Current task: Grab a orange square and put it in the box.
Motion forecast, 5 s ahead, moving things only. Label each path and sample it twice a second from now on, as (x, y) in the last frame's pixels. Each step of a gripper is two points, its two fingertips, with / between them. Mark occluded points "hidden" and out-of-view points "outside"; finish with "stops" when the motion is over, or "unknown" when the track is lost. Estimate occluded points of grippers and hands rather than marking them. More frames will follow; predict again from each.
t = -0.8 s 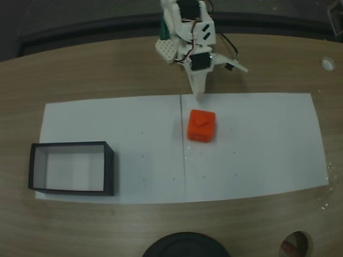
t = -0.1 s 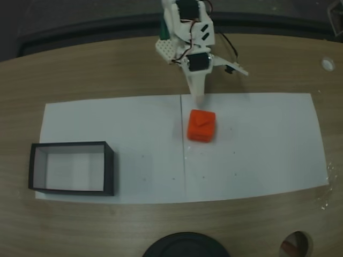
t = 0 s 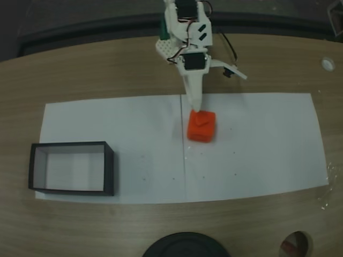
orange cube: (202, 126) (202, 126) (202, 126) (202, 126) (202, 126) (202, 125) (201, 122) (149, 123) (90, 128) (67, 142) (74, 159)
gripper: (198, 112)/(195, 111) (185, 90)/(189, 93) (207, 109)/(200, 75) (206, 122)/(201, 81) (209, 130)/(202, 88) (206, 132)/(200, 92) (207, 138)/(205, 120) (192, 153)/(190, 136) (48, 122)/(65, 116) (57, 160)/(71, 149) (63, 175)/(75, 163)

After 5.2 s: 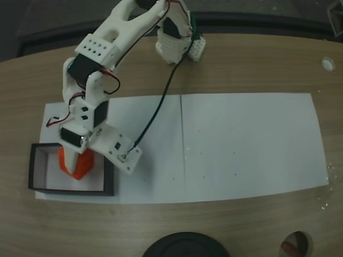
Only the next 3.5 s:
orange cube: (76, 162) (82, 167) (87, 168) stops
gripper: (64, 175)/(76, 164) (63, 171)/(87, 149) (78, 163)/(79, 163) (219, 72)/(219, 72) outside (205, 32)/(205, 32) (202, 111)/(202, 111) (199, 109)/(199, 109)

